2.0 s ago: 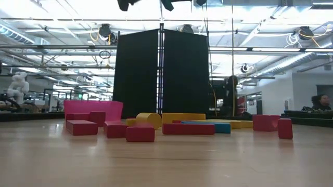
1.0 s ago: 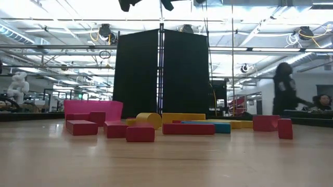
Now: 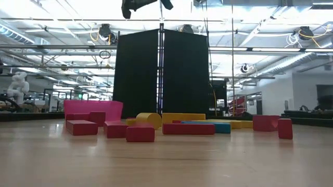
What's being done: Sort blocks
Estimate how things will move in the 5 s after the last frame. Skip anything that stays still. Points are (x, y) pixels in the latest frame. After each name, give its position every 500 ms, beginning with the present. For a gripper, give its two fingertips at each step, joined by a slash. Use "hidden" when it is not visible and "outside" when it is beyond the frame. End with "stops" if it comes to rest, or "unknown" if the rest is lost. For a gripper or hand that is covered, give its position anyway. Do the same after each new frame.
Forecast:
robot's left gripper: outside outside outside outside (86, 4)/outside outside outside outside outside outside outside
robot's right gripper: outside outside outside outside/(177, 4) (192, 18)/(199, 24) (195, 21)/(202, 26) (195, 21)/(202, 27) (195, 21)/(202, 27) (202, 28)/(204, 37) (191, 62)/(193, 67) (199, 123)/(196, 118)

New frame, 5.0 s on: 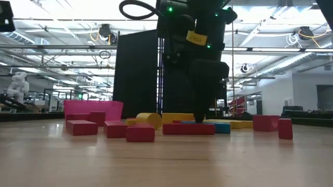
long blue block: (199, 125) (199, 125) (199, 123) (198, 121) (197, 124) (197, 124) (198, 124) (202, 124) (207, 124) stops
small red block: (183, 124) (181, 124) (177, 124) (176, 124) (174, 124) (174, 124) (175, 121) (178, 114) (174, 125) stops
flat yellow block: (223, 124) (224, 123) (228, 122) stops
robot's left gripper: outside outside (12, 21)/outside (28, 23)/outside (39, 27)/outside (43, 27)/outside (47, 28)/outside (47, 27)/outside (47, 28)/outside (48, 29)/outside (53, 29)/outside
robot's right gripper: (199, 123)/(196, 118) (198, 127)/(197, 122) (195, 125)/(194, 123) (193, 121)/(193, 121) (193, 120)/(193, 120) (196, 99)/(193, 106) (183, 109)/(181, 111) (198, 132)/(195, 131) (195, 131)/(194, 130) (204, 113)/(198, 112) (209, 129)/(201, 127)

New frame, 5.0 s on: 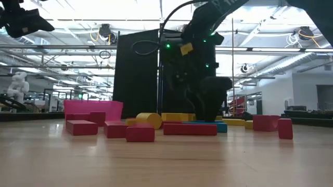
long blue block: (207, 124) (207, 124) (190, 110) hidden hidden hidden hidden hidden hidden hidden hidden
robot's left gripper: (53, 29)/outside (56, 28)/outside (80, 16)/outside outside outside outside outside outside stops
robot's right gripper: (209, 129)/(201, 127) (207, 132)/(205, 131) (167, 71)/(168, 72) outside outside outside outside outside outside outside outside

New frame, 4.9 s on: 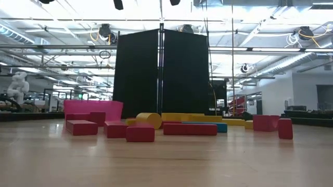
robot's left gripper: outside outside outside outside outside outside outside outside outside outside (28, 14)/outside
robot's right gripper: outside outside outside outside outside/(150, 3) (173, 6)/(174, 28) (183, 16)/(183, 36) (182, 17)/(183, 37) (201, 42)/(199, 57) (208, 103)/(207, 109) (214, 142)/(212, 137)

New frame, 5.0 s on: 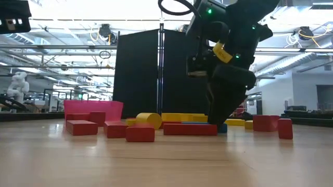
long blue block: (204, 127) (202, 127) (167, 72) hidden hidden hidden hidden hidden hidden hidden hidden
robot's left gripper: (28, 14)/outside (47, 20)/outside (83, 31)/(83, 10) outside outside outside outside outside outside outside outside
robot's right gripper: (214, 142)/(212, 137) (215, 142)/(214, 140) (173, 79)/(174, 81) outside outside outside outside outside outside stops

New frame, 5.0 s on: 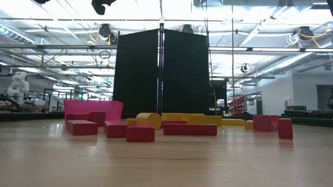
robot's left gripper: outside outside outside outside outside (31, 6)/outside outside outside outside outside (24, 4)/outside
robot's right gripper: outside outside outside outside outside outside outside/(229, 2) outside/(229, 2) (219, 9)/(223, 12) (200, 51)/(202, 54) (213, 103)/(214, 105)

